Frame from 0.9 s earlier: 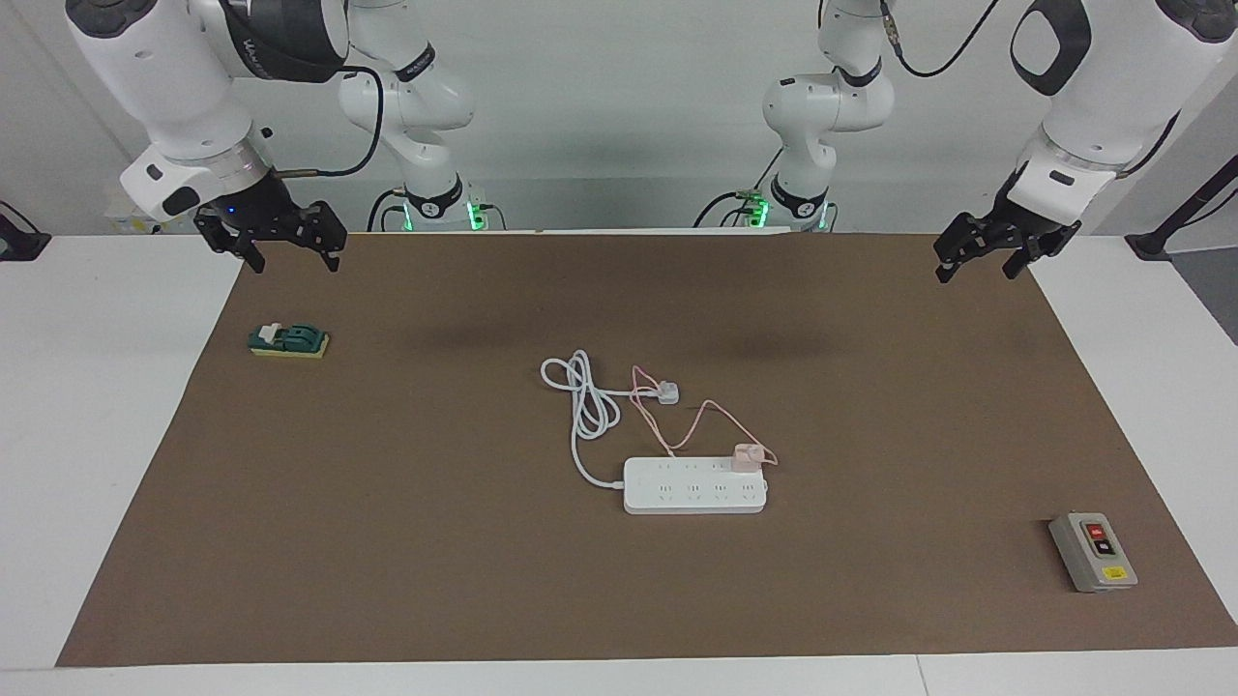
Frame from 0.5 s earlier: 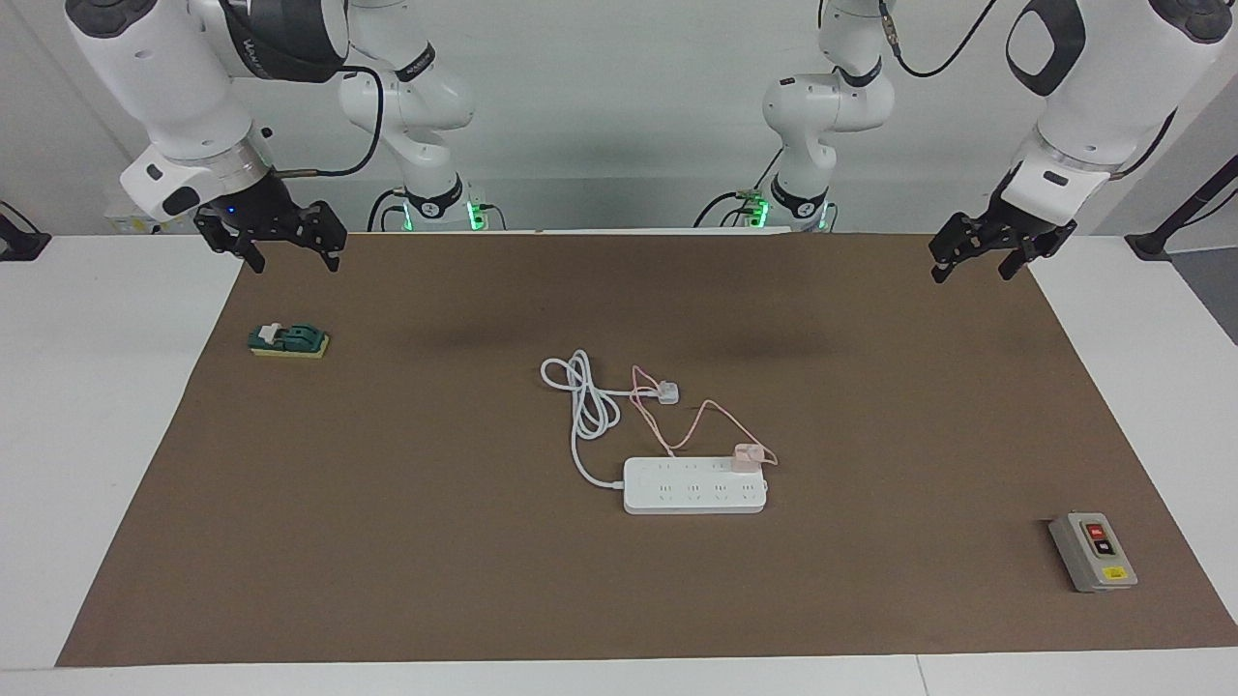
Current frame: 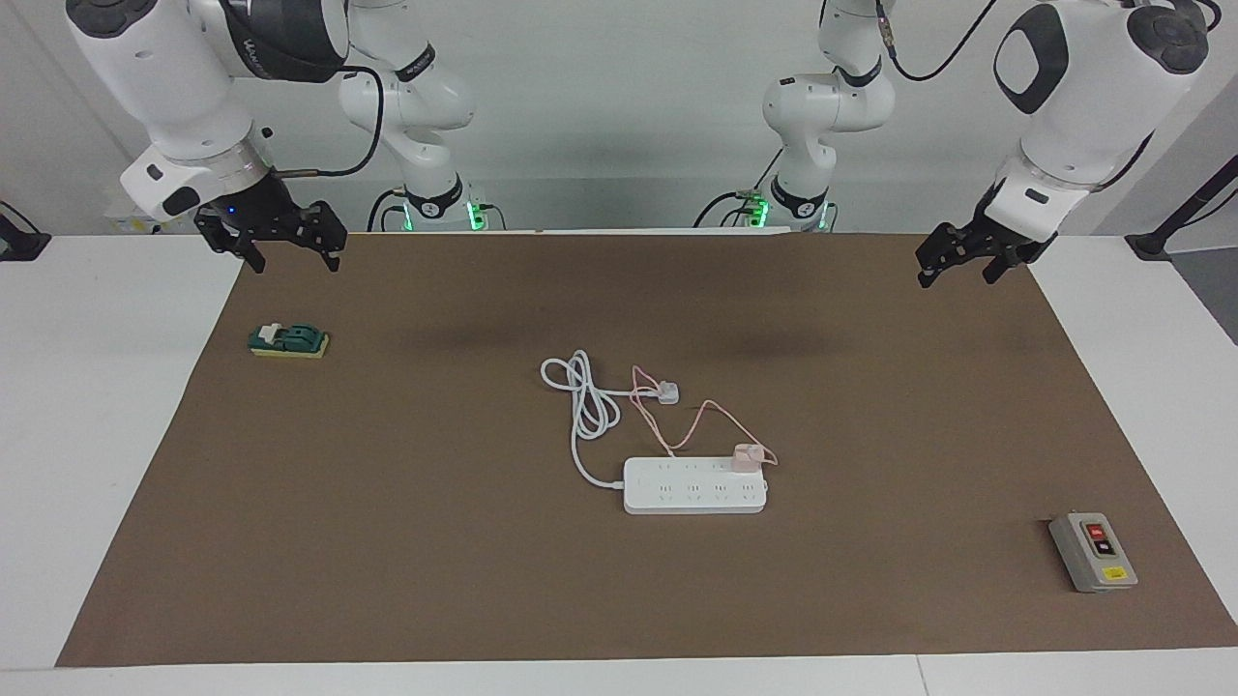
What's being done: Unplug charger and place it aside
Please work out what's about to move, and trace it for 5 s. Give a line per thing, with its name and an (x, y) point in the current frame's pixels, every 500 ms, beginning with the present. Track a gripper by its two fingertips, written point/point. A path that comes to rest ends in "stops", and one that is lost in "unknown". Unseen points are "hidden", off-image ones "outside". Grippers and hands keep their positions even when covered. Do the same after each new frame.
pink charger with cable: (749, 456) (749, 456) (749, 456) (749, 456) (749, 456) (749, 456) (749, 456) (749, 456) (749, 454) (752, 448) (837, 396)
robot's left gripper: (925, 282)/(984, 277) (885, 300)/(929, 281) (848, 385)/(850, 337) (796, 450)/(781, 395) (770, 472)/(755, 420) (756, 480)/(742, 429) (742, 477)/(731, 432) (745, 476)/(736, 438) (746, 465)/(743, 456) (748, 457)/(748, 456) (826, 405)/(826, 404)
robot's right gripper: (265, 267)/(333, 266) (375, 284)/(426, 297) (557, 356)/(585, 394) (631, 415)/(645, 463) (635, 439)/(647, 489) (636, 449)/(648, 499) (636, 459)/(648, 510) stops

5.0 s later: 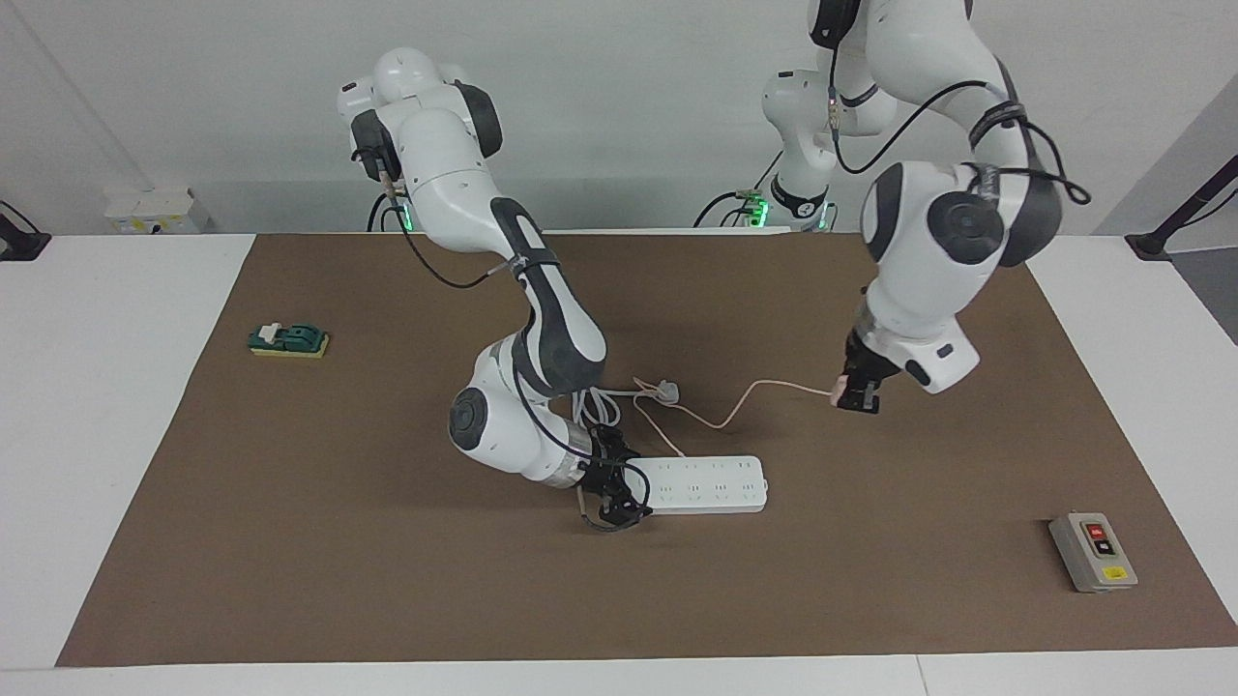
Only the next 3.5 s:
pink charger with cable: (847, 391) (984, 369) (920, 396) (909, 400) stops
robot's left gripper: (842, 398)/(842, 397) (989, 374)/(989, 373) (955, 396)/(965, 363) (942, 363)/(982, 334) (929, 277)/(988, 268) stops
robot's right gripper: (637, 463)/(648, 511) (624, 445)/(635, 499) (508, 380)/(531, 430) (334, 314)/(388, 329) (258, 253)/(331, 250) (252, 249)/(326, 243) (252, 248)/(325, 244) (262, 240)/(333, 235)

